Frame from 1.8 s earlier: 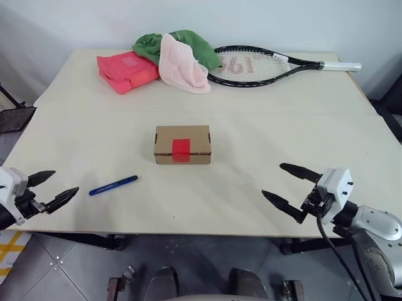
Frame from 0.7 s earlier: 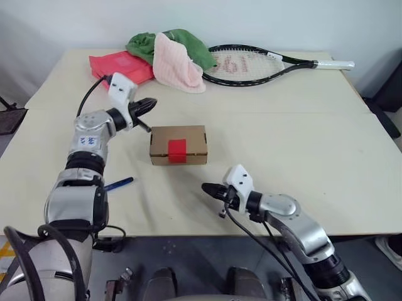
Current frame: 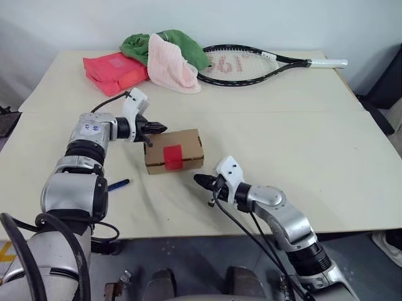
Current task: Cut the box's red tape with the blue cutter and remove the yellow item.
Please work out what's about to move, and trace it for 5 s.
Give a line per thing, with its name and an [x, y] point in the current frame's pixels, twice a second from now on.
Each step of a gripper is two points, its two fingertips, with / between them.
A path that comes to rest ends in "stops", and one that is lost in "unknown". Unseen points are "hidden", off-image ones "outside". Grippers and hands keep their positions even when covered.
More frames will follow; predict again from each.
cardboard box with red tape: [174, 151] [173, 157] [192, 165] [198, 167] [201, 168] [205, 169] [210, 172] [211, 174] [212, 174] stops
blue cutter: [105, 189] [106, 188] hidden hidden [110, 186] [111, 186] [111, 186] [110, 187] [110, 187] [112, 186] [114, 186]
left gripper: [166, 127]/[167, 129] [148, 142]/[148, 144] [174, 176]/[174, 178] [157, 178]/[158, 180] [133, 172]/[135, 174] [174, 179]/[174, 181] [164, 182]/[168, 189] [95, 179]/[106, 195] [75, 177]/[87, 198] [87, 176]/[95, 201] [103, 176]/[109, 195]
right gripper: [194, 176]/[193, 179] [195, 166]/[195, 168] [211, 154]/[211, 156] [235, 157]/[233, 162] [250, 164]/[246, 174] [234, 163]/[233, 168] [236, 165]/[235, 175] [249, 163]/[246, 193] [249, 167]/[246, 208] [241, 174]/[239, 221] [243, 171]/[239, 216]

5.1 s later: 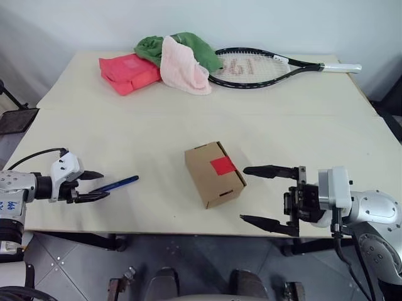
blue cutter: [114, 186] [116, 184] [133, 191] [186, 215] [213, 218] [217, 217] [217, 217] [219, 220] [231, 204] [242, 201] [243, 199]
left gripper: [104, 176]/[110, 193] [109, 183]/[111, 189] [127, 190]/[127, 195] [179, 212]/[180, 217] [204, 215]/[203, 219] [207, 214]/[206, 219] [207, 214]/[206, 219] [206, 215]/[205, 220] [222, 198]/[220, 203] [231, 194]/[229, 199] [231, 192]/[229, 198]
right gripper: [243, 171]/[239, 216] [243, 165]/[239, 210] [248, 166]/[243, 210] [259, 193]/[255, 229] [243, 212]/[243, 222] [229, 215]/[230, 219] [217, 215]/[218, 218] [227, 213]/[226, 221] [247, 194]/[239, 207] [242, 188]/[228, 199] [234, 194]/[227, 202]

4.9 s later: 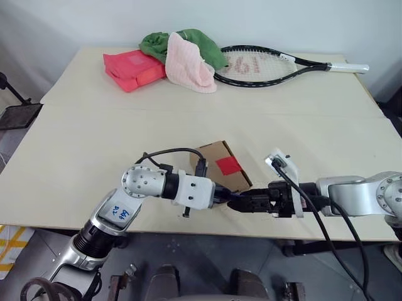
blue cutter: [242, 200] [244, 196] [244, 196] [262, 195] [300, 177] [285, 152] [256, 144] [251, 143] [252, 146] [254, 142] [249, 141]
left gripper: [232, 193]/[230, 199] [229, 189]/[227, 194] [232, 185]/[231, 197] [199, 149]/[200, 174] [188, 155]/[189, 166] [201, 158]/[201, 161] [209, 154]/[209, 157] [211, 156]/[211, 158] [213, 159]/[213, 161] [209, 159]/[209, 161] [205, 158]/[205, 160]
right gripper: [236, 194]/[227, 204] [227, 191]/[225, 193] [226, 191]/[225, 194] [259, 191]/[257, 195] [302, 175]/[300, 179] [283, 150]/[282, 154] [253, 142]/[252, 145] [249, 141]/[248, 145] [249, 145]/[249, 148] [250, 140]/[250, 144] [246, 139]/[245, 143]

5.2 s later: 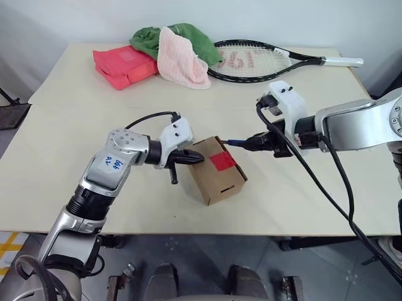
blue cutter: [246, 144] [246, 143] [247, 143] [247, 144] [249, 150] [250, 157] [255, 165] [278, 174] [306, 169] [325, 165] [313, 169]
left gripper: [204, 157]/[204, 160] [205, 158]/[205, 160] [205, 158]/[205, 161] [205, 159]/[205, 161] [206, 159]/[206, 161] [208, 160]/[208, 162] [213, 161]/[213, 164] [215, 161]/[215, 163] [212, 157]/[212, 160] [186, 161]/[186, 164] [172, 176]/[172, 178]
right gripper: [242, 142]/[242, 146] [242, 141]/[242, 145] [242, 140]/[242, 144] [243, 141]/[243, 145] [246, 148]/[246, 152] [246, 155]/[246, 159] [251, 163]/[251, 166] [273, 172]/[273, 176] [305, 167]/[305, 171] [323, 164]/[321, 167] [330, 156]/[316, 171]

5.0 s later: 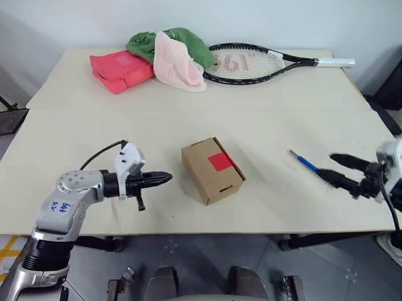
cardboard box with red tape: [213, 171] [215, 171] [216, 179] [215, 185] [215, 185] [215, 185] [215, 185] [215, 185] [218, 185] stops
left gripper: [172, 176]/[172, 178] [183, 176]/[183, 179] [194, 188]/[194, 191] [190, 196]/[190, 198] [196, 176]/[196, 178] [209, 173]/[209, 176] [210, 176]/[210, 179] [213, 178]/[213, 181] [217, 181]/[217, 183] stops
right gripper: [330, 156]/[316, 171] [244, 166]/[243, 168] [241, 187]/[241, 191] [239, 199]/[238, 202] [254, 171]/[247, 180] [233, 178]/[232, 180] [235, 181]/[234, 183] [236, 182]/[235, 185] [241, 184]/[240, 186] [254, 182]/[253, 184] [244, 182]/[243, 184]

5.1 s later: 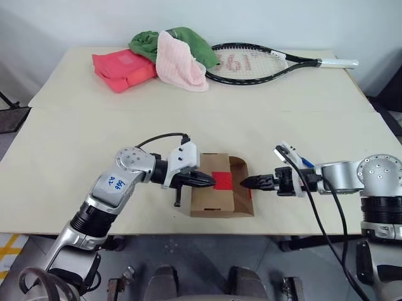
cardboard box with red tape: [219, 185] [219, 185] [232, 176] [246, 170] [244, 167] [246, 164] [248, 162] [250, 161] [250, 160] [246, 162] [246, 163]
blue cutter: [317, 171] [317, 171] [320, 171] [321, 172] [326, 174] [326, 174] [325, 174] [325, 174] [324, 173] stops
left gripper: [215, 181]/[215, 184] [215, 181]/[215, 184] [212, 170]/[212, 172] [220, 174]/[220, 176] [216, 183]/[216, 186] [219, 183]/[219, 186] [222, 182]/[222, 184] [225, 181]/[225, 183] [225, 180]/[225, 183] [219, 176]/[219, 178] [216, 158]/[216, 161]
right gripper: [241, 182]/[240, 184] [234, 192]/[232, 194] [249, 181]/[247, 184] [262, 171]/[261, 173] [253, 167]/[252, 169] [255, 157]/[254, 159] [258, 156]/[258, 158] [262, 154]/[262, 157] [262, 155]/[262, 158] [260, 157]/[260, 160] [260, 158]/[260, 161]

